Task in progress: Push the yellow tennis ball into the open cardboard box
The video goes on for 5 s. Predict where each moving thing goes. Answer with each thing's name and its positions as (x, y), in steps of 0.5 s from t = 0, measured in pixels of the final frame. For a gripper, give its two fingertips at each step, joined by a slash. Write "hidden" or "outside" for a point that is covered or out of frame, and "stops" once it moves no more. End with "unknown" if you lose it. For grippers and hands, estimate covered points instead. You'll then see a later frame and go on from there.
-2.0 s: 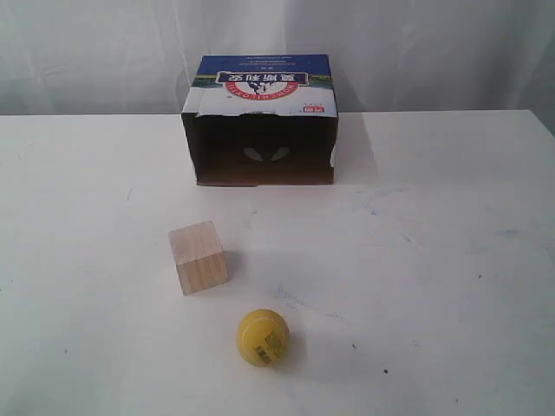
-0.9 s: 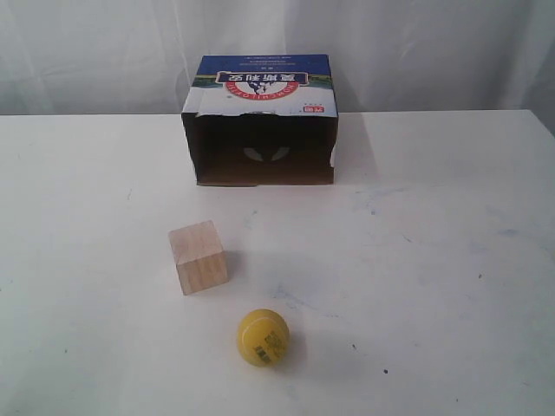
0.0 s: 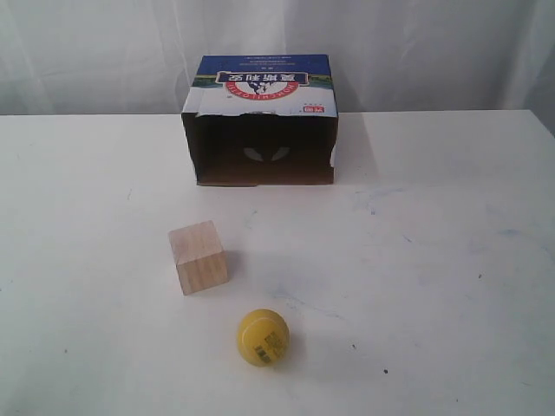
yellow tennis ball: (263, 337) (263, 337) (263, 337) (263, 336) (266, 330) (270, 322) (273, 315) (275, 314) (269, 298) (263, 283) (263, 272)
robot's right gripper: outside outside (280, 259)/(280, 259) (237, 336)/(237, 336) (247, 290)/(247, 290) (260, 246)/(260, 246) (252, 283)/(252, 283) (267, 320)/(267, 320) (268, 273)/(268, 273) (245, 251)/(245, 251) (245, 254)/(245, 254)

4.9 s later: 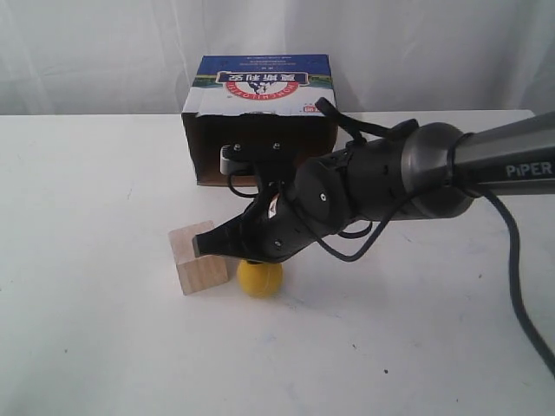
yellow tennis ball: (259, 275) (279, 262) (287, 260) (287, 262) (289, 254) (292, 241) (310, 227) (328, 213) (316, 215) (307, 216) (297, 222)
robot's right gripper: (244, 256)/(244, 256) (280, 236)/(280, 236) (289, 204)/(289, 204) (277, 250)/(277, 250) (257, 233)/(257, 233) (275, 207)/(275, 207) (274, 166)/(274, 166) (320, 192)/(320, 192) (295, 190)/(295, 190) (287, 150)/(287, 150) (299, 204)/(299, 204)

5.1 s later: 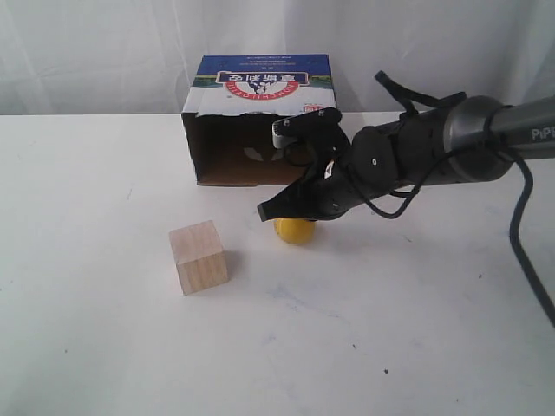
yellow tennis ball: (295, 223) (284, 217) (294, 184) (304, 152) (311, 125) (303, 118) (295, 112) stops
robot's right gripper: (293, 207)/(293, 207) (273, 193)/(273, 193) (263, 167)/(263, 167) (301, 186)/(301, 186) (331, 208)/(331, 208) (524, 150)/(524, 150) outside outside stops

